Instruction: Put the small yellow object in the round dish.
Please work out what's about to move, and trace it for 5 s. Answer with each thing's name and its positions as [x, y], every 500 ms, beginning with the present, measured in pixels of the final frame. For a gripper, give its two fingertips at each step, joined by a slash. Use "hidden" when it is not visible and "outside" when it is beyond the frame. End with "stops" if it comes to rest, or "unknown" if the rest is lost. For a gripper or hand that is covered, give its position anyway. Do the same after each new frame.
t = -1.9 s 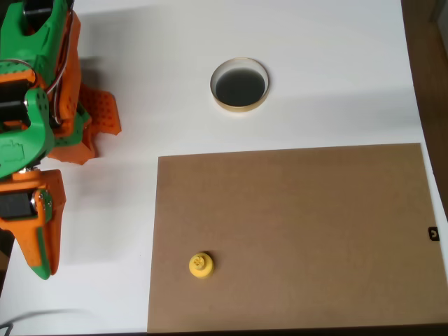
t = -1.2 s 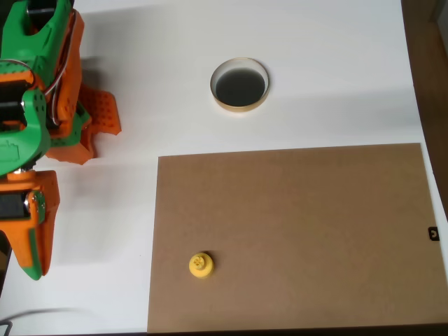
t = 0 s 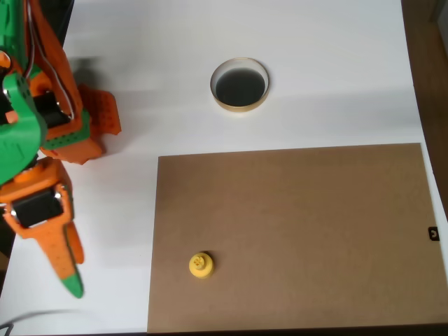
small yellow peg: [201, 265] [201, 265] [201, 265] [201, 265] [201, 265] hidden hidden [203, 268] [203, 268] [200, 264] [210, 249]
gripper: [82, 264]/[83, 294] [117, 258]/[131, 292] [144, 264]/[165, 302] [174, 245]/[201, 278] [180, 247]/[206, 279] [192, 256]/[214, 283] [196, 255]/[214, 278] [199, 258]/[214, 277] [197, 258]/[206, 269] [193, 254]/[202, 264] [199, 245]/[210, 254]

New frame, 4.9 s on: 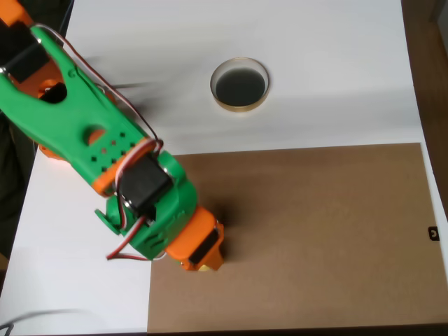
small yellow peg: [206, 258] [225, 210] [239, 155] [241, 96] [241, 76] [241, 80] [241, 69] [233, 76] [235, 79] [241, 81] [241, 81]
gripper: [197, 249]/[208, 259] [218, 202]/[232, 209] [229, 150]/[244, 152] [230, 100]/[245, 97] [230, 80]/[244, 76] [232, 81]/[245, 77] [231, 74]/[243, 69] [223, 82]/[235, 77] [221, 81]/[238, 74] [222, 81]/[249, 70] [220, 98]/[249, 84]

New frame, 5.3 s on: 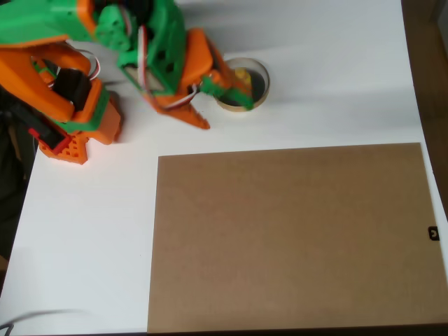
gripper: [208, 129]/[239, 116] [165, 196]/[197, 194] [120, 252]/[140, 265] [64, 285]/[60, 309] [35, 281]/[20, 303] [37, 268]/[20, 285] [45, 268]/[44, 269] [42, 270]/[42, 270] [39, 275]/[39, 275] stops

